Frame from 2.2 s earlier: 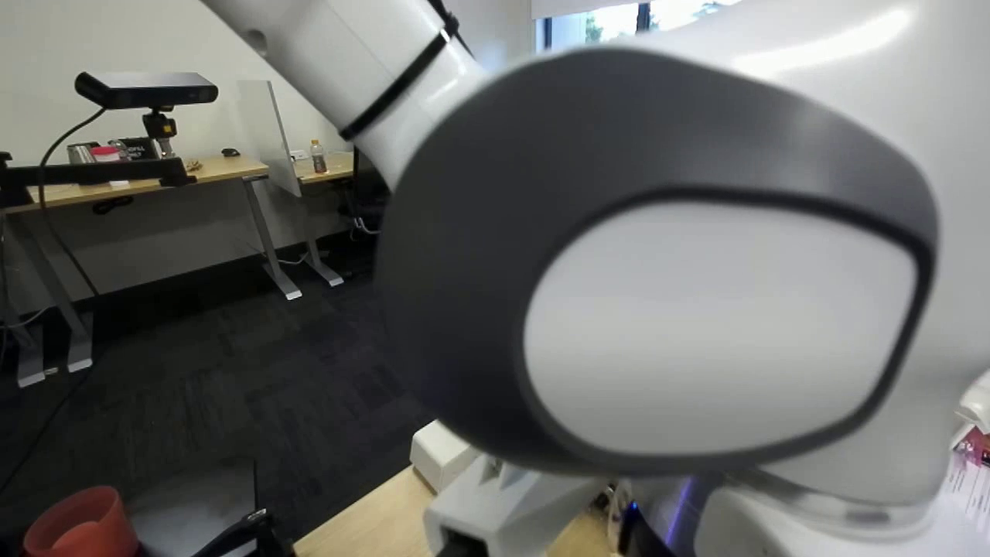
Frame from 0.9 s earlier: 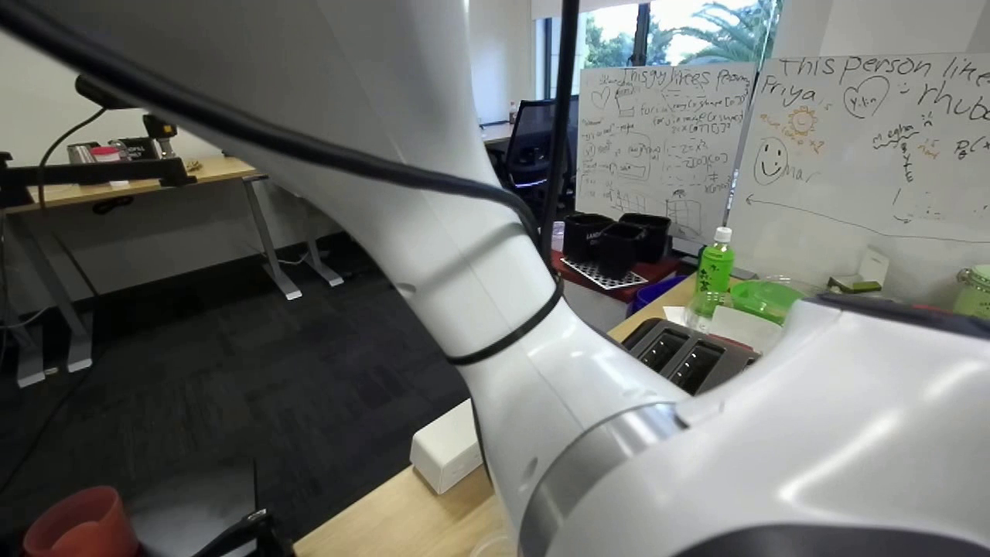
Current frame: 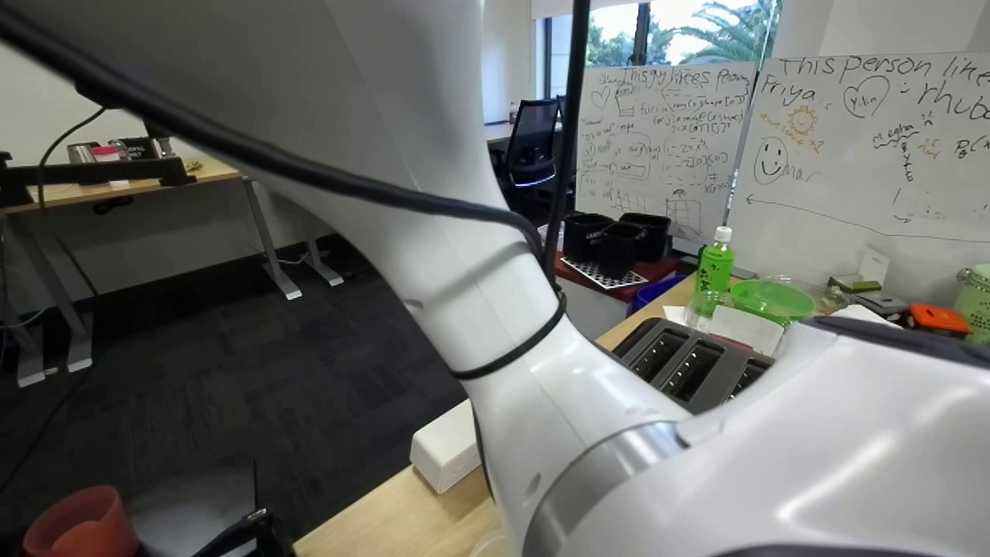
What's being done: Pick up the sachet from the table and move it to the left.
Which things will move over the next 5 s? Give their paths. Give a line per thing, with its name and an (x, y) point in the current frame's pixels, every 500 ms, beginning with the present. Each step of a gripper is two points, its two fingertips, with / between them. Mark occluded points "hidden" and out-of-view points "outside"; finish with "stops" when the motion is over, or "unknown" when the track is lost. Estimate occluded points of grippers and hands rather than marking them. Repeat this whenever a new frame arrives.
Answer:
white almond sachet: hidden hidden hidden hidden hidden hidden hidden hidden hidden (468, 550) (445, 537)
black robot gripper: outside outside outside outside outside outside outside outside outside (517, 551)/(526, 547) (503, 511)/(512, 507)

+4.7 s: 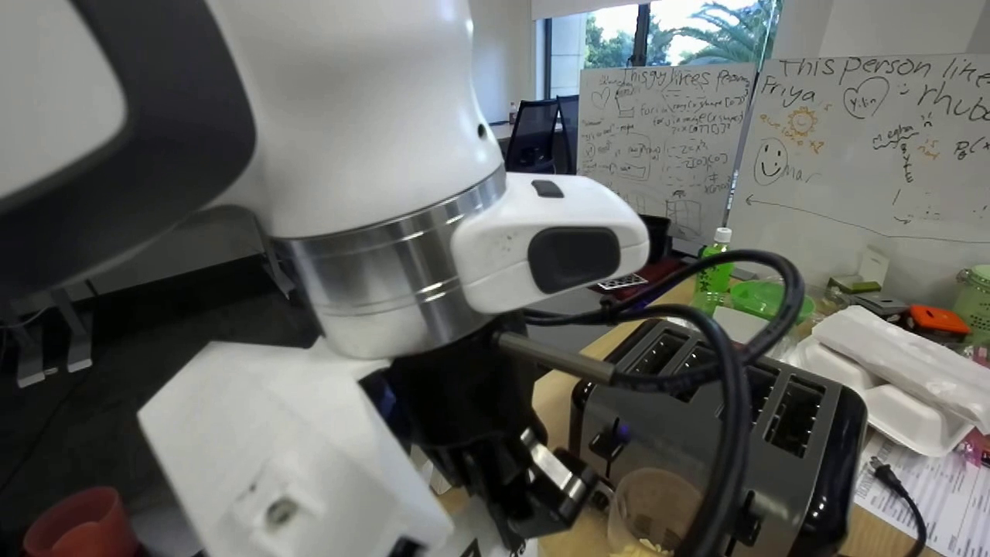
white almond sachet: (467, 549) (434, 530) (416, 497) (413, 491) (408, 477) (395, 474) (370, 493) (363, 512) (375, 525) (379, 522) (379, 516)
black robot gripper: (517, 551)/(526, 546) (496, 491)/(506, 488) (455, 433)/(464, 432) (449, 426)/(458, 424) (432, 409)/(442, 409) (411, 408)/(420, 408) (384, 440)/(393, 440) (377, 477)/(386, 477) (377, 491)/(413, 494) (376, 460)/(462, 464) (355, 414)/(455, 417)

